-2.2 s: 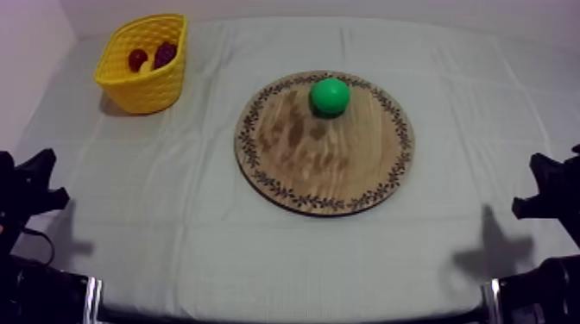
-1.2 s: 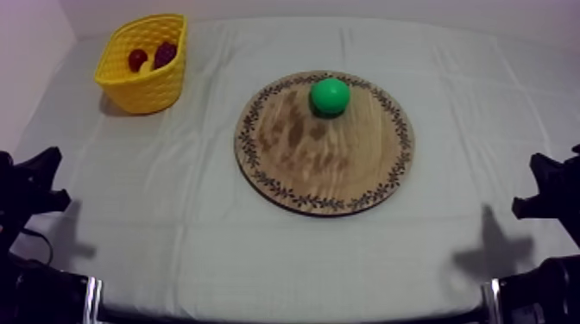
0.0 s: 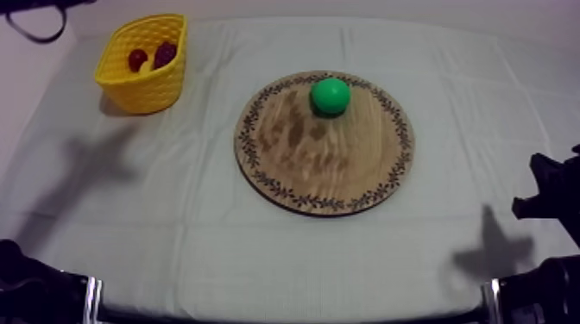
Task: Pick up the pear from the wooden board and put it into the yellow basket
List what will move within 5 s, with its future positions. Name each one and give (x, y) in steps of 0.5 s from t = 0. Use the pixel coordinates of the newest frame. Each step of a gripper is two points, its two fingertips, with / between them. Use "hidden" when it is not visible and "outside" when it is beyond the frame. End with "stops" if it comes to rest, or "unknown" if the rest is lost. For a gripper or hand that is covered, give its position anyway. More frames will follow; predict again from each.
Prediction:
green pear: (330, 97) (330, 97) (330, 97) (330, 97) (330, 97) (330, 97) (330, 97) (331, 96) (336, 94) (336, 95) (329, 85)
robot's left gripper: outside outside outside outside (291, 16)/(333, 13) (265, 43)/(325, 38) (278, 79)/(337, 77) (303, 89)/(357, 83) (315, 96)/(364, 91) (313, 101)/(357, 98) (309, 100)/(346, 98)

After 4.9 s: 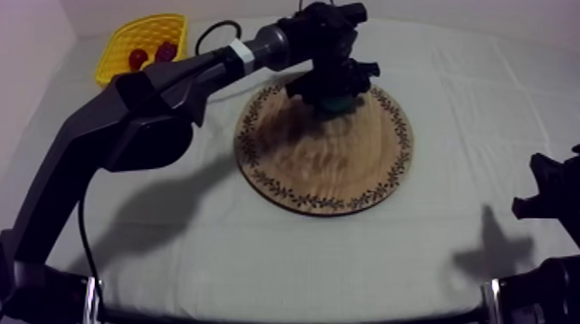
green pear: (333, 95) (313, 45) (225, 26) (138, 6) (132, 24) (146, 53) (158, 75) stops
robot's left gripper: (312, 102)/(349, 100) (290, 55)/(331, 51) (196, 15)/(238, 8) (110, 8)/(147, 2) (127, 30)/(161, 25) (135, 36)/(178, 29) (126, 24)/(155, 18) (77, 22)/(82, 21) (40, 108)/(40, 108) (53, 160)/(53, 160) (54, 157)/(54, 157)

